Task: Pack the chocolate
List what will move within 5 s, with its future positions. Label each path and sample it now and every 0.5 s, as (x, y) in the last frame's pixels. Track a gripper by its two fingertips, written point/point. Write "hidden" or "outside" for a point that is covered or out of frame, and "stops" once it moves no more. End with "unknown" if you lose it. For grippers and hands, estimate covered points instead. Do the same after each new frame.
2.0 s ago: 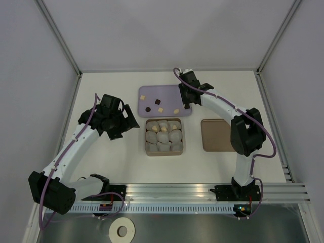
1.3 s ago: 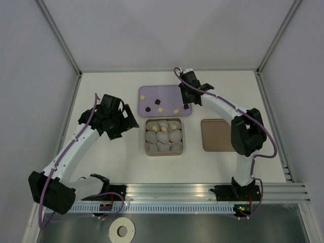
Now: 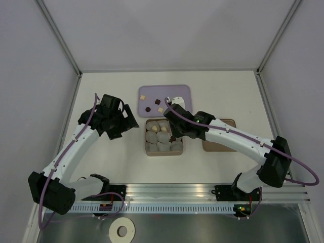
white-tipped metal tongs: (173, 131) (174, 132) (174, 132) (173, 133) (174, 130) (173, 121) hidden (157, 95) stops
robot's right gripper: (173, 132)/(177, 131) (175, 133)/(179, 132) (174, 131)/(177, 130) (174, 133)/(179, 132) (174, 133)/(180, 131) (168, 112)/(174, 111) (159, 96)/(164, 94) (155, 93)/(159, 91) stops

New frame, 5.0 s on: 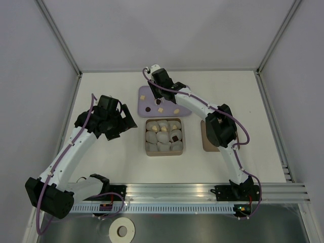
brown square chocolate: (158, 102) (158, 101) (163, 103) (166, 103) (163, 132) (164, 136) stops
white-tipped metal tongs: (157, 96) (158, 95) (162, 96) (165, 96) (163, 125) (163, 128) (163, 128) (164, 129) (164, 130) (162, 119) (153, 109)
robot's right gripper: (155, 93)/(159, 91) (155, 92)/(158, 91) (159, 95)/(162, 93) (164, 92)/(167, 90) (160, 121)/(163, 119) (161, 126)/(164, 124) (160, 125)/(163, 123) (161, 126)/(165, 125) (161, 127)/(165, 125) (159, 112)/(164, 111) (143, 95)/(147, 93)

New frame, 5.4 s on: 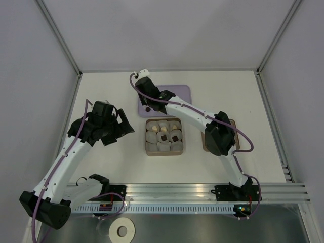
round dark chocolate: (148, 109) (148, 109) (148, 109) (148, 108) (151, 105) (154, 125) hidden hidden (155, 120) stops
white-tipped metal tongs: (146, 102) (146, 103) (147, 102) (147, 101) (149, 97) (152, 120) (154, 118) hidden (188, 74) (181, 71) (178, 70)
robot's right gripper: (143, 98)/(147, 96) (143, 100)/(147, 98) (144, 100)/(148, 98) (144, 99)/(147, 98) (148, 95)/(151, 93) (149, 116)/(151, 115) (151, 112)/(153, 111) (197, 86)/(200, 87) (204, 89)/(207, 89) (199, 96)/(207, 96) (176, 69)/(190, 68)

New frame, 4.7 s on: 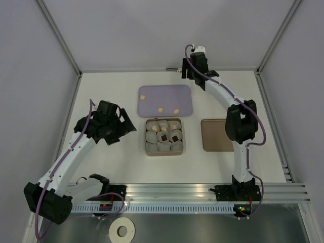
white-tipped metal tongs: (178, 70) (178, 70) (176, 70) (176, 70) (186, 76) (205, 92) (213, 102) (211, 101) (215, 102) stops
robot's left gripper: (120, 139)/(135, 129) (120, 137)/(135, 128) (121, 135)/(137, 128) (121, 135)/(137, 127) (118, 133)/(134, 124) (116, 140)/(132, 130) (116, 151)/(132, 139) (115, 149)/(131, 137) (114, 148)/(131, 136) (114, 148)/(130, 136) (113, 145)/(129, 133)
robot's right gripper: (185, 73)/(197, 73) (177, 74)/(190, 74) (182, 64)/(193, 67) (182, 67)/(183, 67) (190, 61)/(190, 61) (216, 76)/(216, 76) (209, 88)/(214, 90) (206, 100)/(221, 105) (207, 102)/(222, 104) (208, 106)/(221, 110) (212, 103)/(220, 105)

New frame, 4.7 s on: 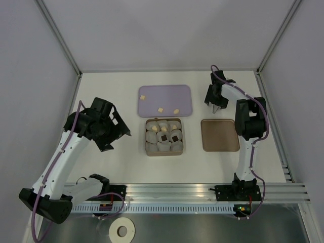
brown square chocolate: (175, 138) (175, 138) (175, 138) (175, 138) (175, 141) (174, 151) (174, 159) stops
brown square chocolate: (164, 138) (164, 138) (164, 138) (164, 138) (163, 141) (162, 152) (161, 158) stops
white-tipped metal tongs: (216, 102) (215, 99) (213, 101) (211, 108) (210, 109) (196, 113) (176, 117) (160, 121) (158, 123) (156, 115) (156, 111)
chocolate box with paper cups: (164, 137) (164, 137) (164, 137) (164, 137) (163, 141) (162, 151) (161, 158) stops
robot's left gripper: (113, 147)/(130, 135) (113, 144)/(129, 133) (128, 147)/(145, 138) (141, 143)/(150, 140) (145, 148)/(145, 148) (141, 162)/(143, 162) (128, 156)/(145, 152) (120, 161)/(137, 152) stops
robot's right gripper: (209, 105)/(220, 108) (213, 105)/(218, 106) (209, 99)/(214, 101) (209, 110)/(214, 111) (208, 111)/(214, 112) (201, 116)/(206, 117) (168, 121)/(174, 120) (157, 126)/(164, 125) (155, 123)/(160, 123) (152, 112)/(158, 111) (152, 109)/(157, 109)

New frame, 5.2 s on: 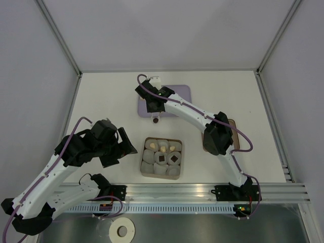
round dark chocolate: (155, 120) (154, 126) (152, 140) (149, 155) (151, 156) stops
oval white chocolate: hidden hidden hidden (176, 111) (176, 111) (176, 111) (176, 111) (176, 111) (175, 109) (173, 106) hidden
square white chocolate: hidden hidden hidden (160, 110) hidden hidden (160, 110) (160, 110) (160, 110) (160, 110) (153, 112)
white-tipped metal tongs: (155, 111) (154, 118) (152, 132) (150, 147) (153, 141) (161, 123) (174, 99) (176, 102) (173, 101) (167, 99) (155, 112)
robot's right gripper: (152, 109)/(157, 109) (154, 109)/(157, 108) (146, 132)/(150, 131) (147, 146)/(150, 144) (147, 144)/(152, 142) (171, 96)/(177, 97) (175, 92)/(179, 93) (176, 97)/(181, 98) (176, 99)/(179, 100) (176, 94)/(179, 94) (166, 103)/(172, 102)

